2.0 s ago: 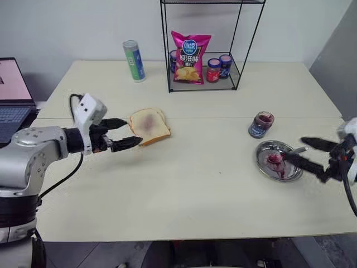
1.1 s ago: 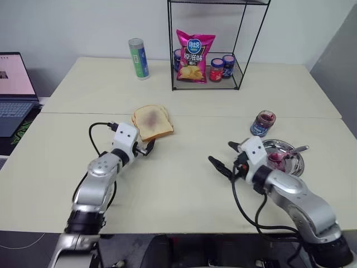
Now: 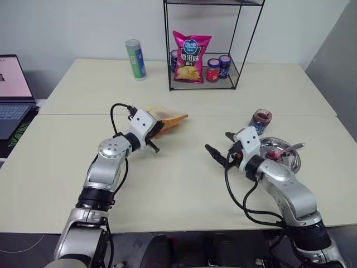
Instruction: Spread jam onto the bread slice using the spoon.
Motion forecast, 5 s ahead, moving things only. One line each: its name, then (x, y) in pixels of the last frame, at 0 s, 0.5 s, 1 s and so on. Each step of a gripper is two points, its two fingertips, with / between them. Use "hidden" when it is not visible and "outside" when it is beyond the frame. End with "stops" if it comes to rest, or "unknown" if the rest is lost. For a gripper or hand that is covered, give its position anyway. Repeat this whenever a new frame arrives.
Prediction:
bread slice: (165, 119) (196, 158) (200, 160) (199, 160) (196, 160) (194, 160) (192, 160) (193, 160) stops
metal spoon: (283, 151) (281, 150) (283, 151) (282, 151) (278, 149) (276, 147) (273, 146) (273, 146) (276, 136) (279, 115) (271, 101)
left gripper: (163, 125)/(161, 121) (188, 170)/(186, 165) (196, 179)/(195, 165) (205, 178)/(200, 149) (229, 170)/(221, 144) (228, 172)/(220, 146) (229, 171)/(220, 145) (229, 170)/(220, 144) (227, 161)/(216, 137) (226, 144)/(211, 122) (234, 135)/(216, 114)
right gripper: (205, 145)/(225, 133) (215, 145)/(235, 135) (225, 147)/(246, 139) (298, 131)/(320, 140) (296, 143)/(298, 141) (291, 139)/(292, 134) (287, 138)/(287, 132) (286, 138)/(287, 132) (290, 124)/(291, 119) (296, 100)/(296, 93) (285, 84)/(286, 78)

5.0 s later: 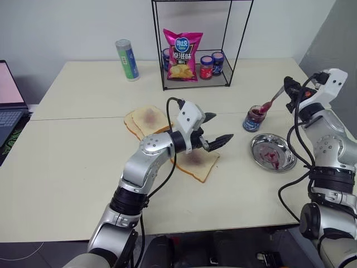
metal spoon: (271, 101) (263, 105) (261, 111) (260, 112) (264, 109) (268, 107) (269, 107) (276, 102) (269, 85) (200, 108) (192, 132)
left gripper: (234, 135)/(216, 114) (231, 137)/(215, 116) (230, 135)/(213, 114) (228, 135)/(210, 114) (228, 135)/(210, 114) (228, 134)/(211, 113) (228, 135)/(211, 114) (232, 134)/(215, 113) (223, 124)/(205, 106) (171, 167)/(157, 148) (166, 169)/(151, 150)
right gripper: (285, 84)/(286, 78) (272, 88)/(272, 82) (267, 93)/(267, 88) (268, 100)/(269, 94) (277, 99)/(278, 93) (283, 97)/(286, 90) (289, 97)/(292, 90) (297, 99)/(300, 94) (294, 80)/(297, 74) (214, 86)/(214, 80) (194, 112)/(193, 107)

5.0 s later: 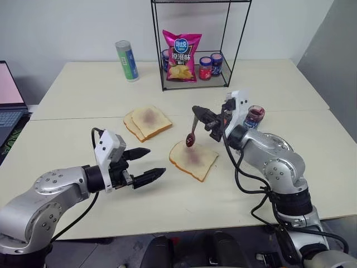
metal spoon: (192, 132) (191, 138) (189, 139) (187, 140) (187, 139) (185, 140) (185, 141) (186, 145) (190, 147) (198, 144) (205, 141)
left gripper: (166, 169)/(151, 150) (170, 171)/(156, 151) (170, 169)/(156, 150) (171, 170)/(156, 151) (171, 170)/(156, 151) (171, 171)/(156, 151) (172, 172)/(157, 152) stops
right gripper: (194, 112)/(193, 107) (188, 119)/(186, 115) (185, 121)/(184, 116) (184, 121)/(181, 117) (184, 121)/(182, 116) (182, 121)/(181, 116) (187, 122)/(186, 117) (190, 126)/(188, 121) (195, 130)/(194, 125) (204, 128)/(202, 123) (212, 125)/(210, 120)

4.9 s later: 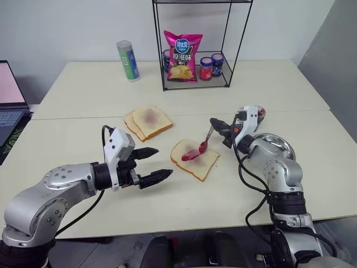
metal spoon: (206, 140) (202, 144) (197, 147) (198, 147) (204, 142) (211, 137) (227, 131) (265, 133) (285, 143) (290, 150) (287, 152)
left gripper: (173, 170)/(159, 150) (173, 171)/(159, 151) (173, 172)/(159, 152) (174, 171)/(160, 151) (178, 169)/(165, 148) (183, 167)/(170, 145) (193, 166)/(183, 141) (220, 166)/(214, 139) (240, 164)/(234, 136) (243, 163)/(237, 135) (242, 162)/(235, 135)
right gripper: (213, 124)/(211, 119) (208, 127)/(207, 122) (204, 130)/(203, 125) (206, 131)/(204, 126) (215, 126)/(214, 121) (225, 121)/(224, 115) (243, 116)/(244, 111) (284, 120)/(285, 114) (305, 133)/(307, 127) (309, 141)/(311, 136) (307, 143)/(309, 137)

